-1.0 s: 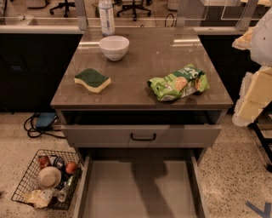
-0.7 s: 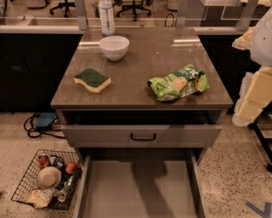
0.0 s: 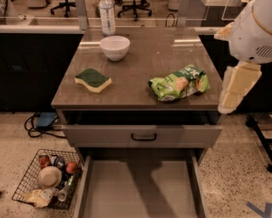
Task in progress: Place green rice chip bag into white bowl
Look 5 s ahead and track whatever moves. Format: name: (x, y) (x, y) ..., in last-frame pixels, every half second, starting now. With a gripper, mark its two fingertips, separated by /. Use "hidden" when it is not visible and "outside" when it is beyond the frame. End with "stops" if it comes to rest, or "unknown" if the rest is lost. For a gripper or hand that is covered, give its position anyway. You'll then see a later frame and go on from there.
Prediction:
green rice chip bag: (179, 83) (179, 83) (179, 83) (179, 83) (179, 84) (178, 85) (178, 85) (178, 85) (176, 83) (176, 70) (175, 56)
robot gripper: (224, 112)/(215, 37) (207, 107)/(195, 40) (202, 106)/(188, 41) (192, 108)/(178, 50) (183, 106)/(172, 60) (176, 104)/(167, 71) (172, 101)/(165, 75) (170, 98)/(165, 77) (167, 96)/(164, 76) (167, 82)/(162, 64) (167, 69)/(161, 52)

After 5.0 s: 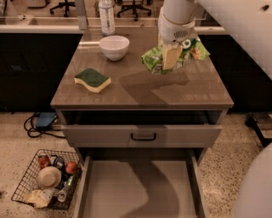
green rice chip bag: (175, 56) (173, 45) (171, 35) (166, 28) (156, 29) (146, 29) (141, 28) (138, 26) (134, 25) (133, 25) (131, 26)
robot gripper: (167, 69)/(161, 52) (165, 58)/(160, 42) (163, 48)/(159, 32) (159, 41)/(155, 26) (151, 42)/(147, 28) (142, 41)/(139, 28) (136, 40)/(133, 28) (131, 40)/(127, 28) (127, 39)/(121, 28) (124, 40)/(118, 29) (122, 41)/(116, 30)

